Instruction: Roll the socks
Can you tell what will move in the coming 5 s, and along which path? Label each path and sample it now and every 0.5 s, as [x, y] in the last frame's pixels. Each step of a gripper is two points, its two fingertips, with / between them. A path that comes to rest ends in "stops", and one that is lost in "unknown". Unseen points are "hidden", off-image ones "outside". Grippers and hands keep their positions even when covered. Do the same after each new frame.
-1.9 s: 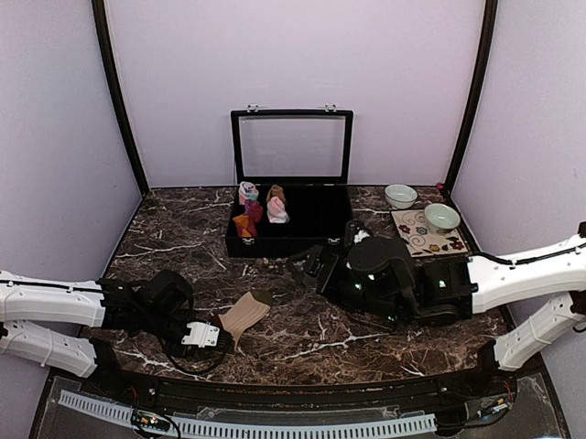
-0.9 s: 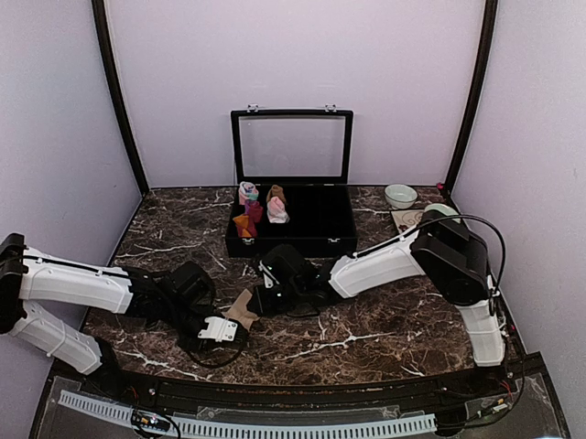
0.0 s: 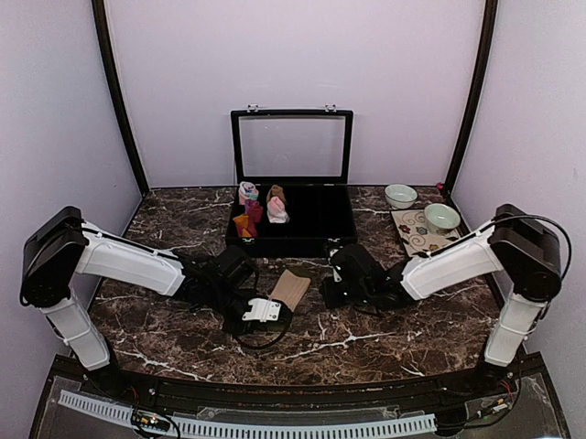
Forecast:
beige sock with olive toe: [287, 294] [290, 294] [293, 296] [295, 301] [295, 301] [295, 301] [295, 301] [293, 306] [292, 308] [288, 311] [277, 316]
left gripper: [271, 322]/[275, 317] [276, 320]/[279, 316] [277, 326]/[281, 322] [277, 336]/[281, 332] [277, 336]/[281, 332] [276, 336]/[281, 332] [276, 336]/[280, 332] [267, 342]/[279, 333] [265, 345]/[278, 334] [255, 343]/[268, 332] [234, 337]/[249, 324]
right gripper: [322, 299]/[320, 284] [306, 335]/[313, 324] [289, 346]/[297, 332] [278, 352]/[284, 334] [275, 347]/[281, 331] [274, 346]/[280, 330] [275, 346]/[281, 330] [275, 346]/[281, 332] [274, 347]/[279, 333] [269, 347]/[274, 335] [261, 347]/[265, 339]

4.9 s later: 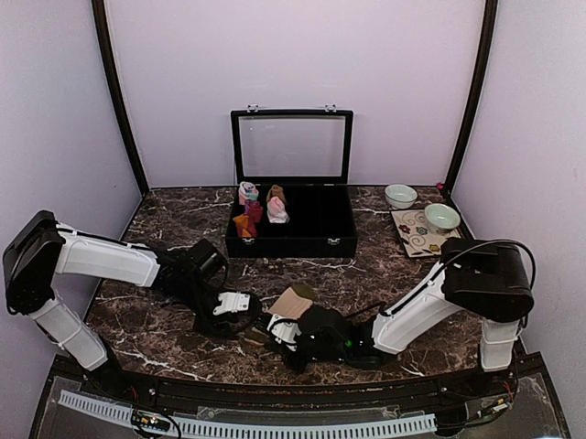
beige sock with olive toe: [280, 315] [267, 321] [259, 323] [259, 323] [260, 321] [270, 316] [281, 312] [284, 313] [286, 325] [284, 329] [282, 332]
left gripper: [236, 338]/[251, 326] [228, 335]/[242, 320] [218, 321]/[228, 301] [231, 350]/[243, 334] [243, 352]/[255, 337] [259, 347]/[268, 333] [265, 344]/[273, 336] [265, 341]/[270, 333] [259, 347]/[268, 340] [253, 353]/[263, 344] [250, 354]/[261, 346]
right gripper: [264, 346]/[267, 338] [254, 351]/[258, 345] [246, 349]/[250, 345] [246, 348]/[250, 343] [252, 347]/[255, 340] [268, 346]/[271, 336] [285, 345]/[293, 331] [305, 357]/[317, 341] [273, 362]/[278, 349] [263, 361]/[268, 349] [259, 360]/[264, 350]

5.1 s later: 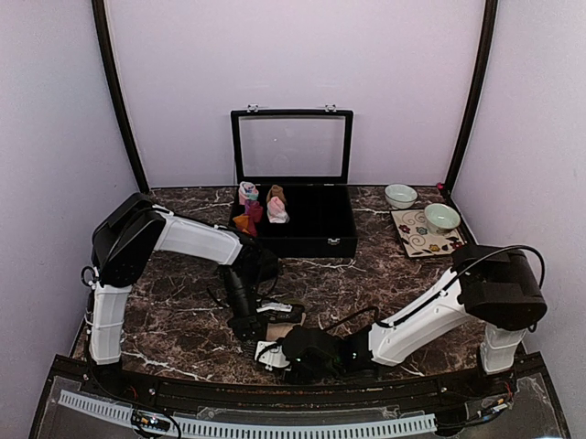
beige sock with olive toe: [281, 333] [280, 327] [277, 328] [276, 326] [276, 325] [278, 322] [239, 267] [226, 263] [223, 263] stops
left gripper: [249, 354]/[261, 347] [245, 352]/[263, 338] [232, 326]/[246, 311] [255, 352]/[266, 337] [265, 353]/[274, 339] [266, 346]/[270, 340] [227, 261]/[231, 256] [204, 259]/[207, 254] [198, 260]/[201, 256] [194, 262]/[197, 257] [191, 263]/[194, 258]
right gripper: [258, 360]/[263, 350] [262, 356]/[266, 350] [260, 353]/[265, 348] [264, 352]/[267, 346] [267, 349]/[271, 342] [271, 347]/[274, 337] [278, 305]/[284, 294] [233, 256]/[229, 244] [220, 252]/[216, 242] [212, 256]/[210, 248] [205, 258]/[204, 252]

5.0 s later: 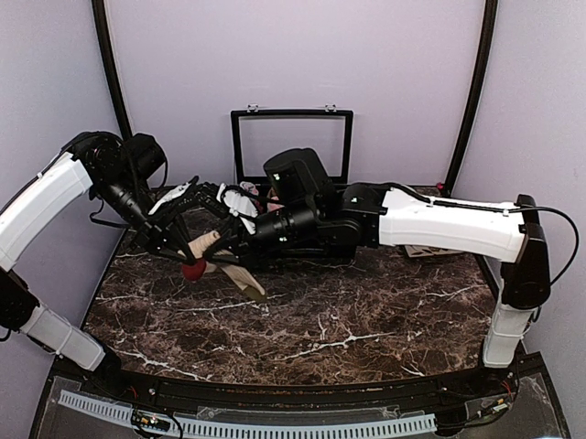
beige sock with olive toe: [221, 263] [219, 255] [211, 245] [209, 237] [213, 246] [222, 254] [224, 256] [221, 255] [216, 250] [211, 241] [209, 234]
left gripper: [190, 263]/[194, 259] [196, 249]/[199, 242] [193, 245]/[196, 221] [195, 229]/[201, 215] [199, 238]/[201, 232] [200, 261]/[202, 256] [199, 264]/[202, 259] [193, 259]/[197, 254] [193, 251]/[197, 241] [196, 243]/[200, 223] [199, 232]/[202, 215]
right gripper: [205, 259]/[204, 252] [206, 249]/[204, 243] [199, 238]/[197, 230] [196, 233]/[194, 222] [202, 255]/[197, 247] [207, 254]/[204, 247] [201, 247]/[199, 240] [201, 241]/[198, 235] [200, 234]/[197, 227] [197, 224]/[195, 217] [197, 220]/[196, 212]

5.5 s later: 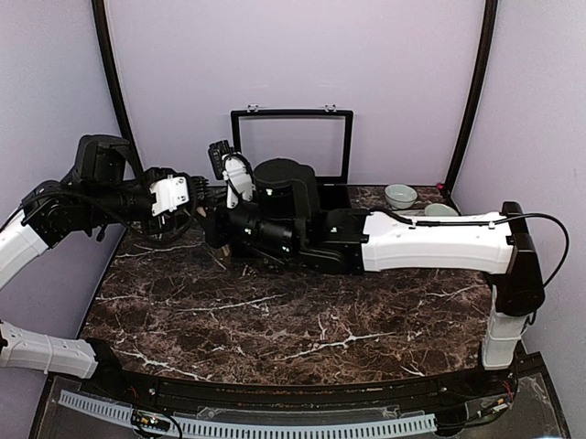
beige sock with olive toe: [209, 227] [207, 240] [202, 237] [203, 226] [200, 226] [210, 244] [211, 251] [210, 253] [205, 234] [201, 230] [205, 233]
left gripper: [202, 219]/[205, 212] [193, 254]/[195, 212] [197, 242]/[202, 219] [200, 222]/[203, 214] [200, 227]/[202, 220] [199, 260]/[203, 255] [194, 269]/[199, 264] [188, 266]/[194, 262] [199, 245]/[204, 240] [200, 230]/[203, 224] [201, 241]/[205, 236]
right gripper: [199, 219]/[199, 210] [194, 229]/[194, 222] [191, 230]/[192, 222] [198, 221]/[200, 212] [194, 247]/[194, 241] [200, 258]/[200, 252] [197, 254]/[196, 248] [189, 243]/[187, 238] [194, 222]/[193, 215] [195, 222]/[196, 210] [197, 233]/[194, 224]

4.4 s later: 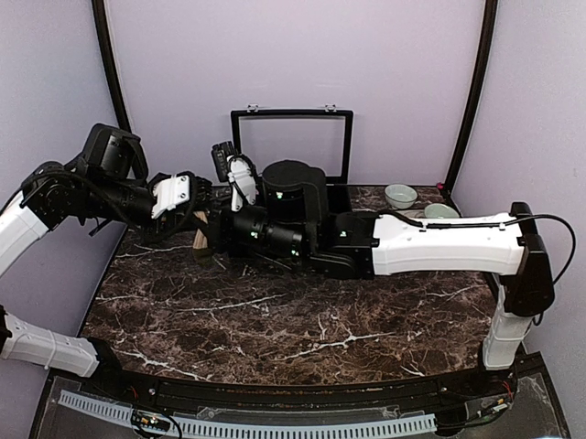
beige sock with olive toe: [200, 230] [203, 231] [204, 242] [197, 261] [206, 242] [201, 224] [198, 221] [198, 229] [204, 246] [199, 256] [205, 259]
left gripper: [200, 228]/[202, 221] [201, 237]/[204, 231] [198, 255]/[202, 251] [189, 274]/[194, 270] [201, 255]/[205, 249] [201, 226]/[204, 220] [199, 225]/[202, 219] [199, 241]/[202, 236] [197, 265]/[201, 261] stops
right gripper: [196, 220]/[198, 209] [191, 227]/[190, 216] [198, 245]/[195, 239] [181, 255]/[180, 249] [194, 230]/[192, 223] [196, 214]/[197, 206] [200, 222]/[201, 210] [208, 243]/[205, 221] [227, 259]/[214, 225] [217, 250]/[209, 238] [195, 253]/[192, 246]

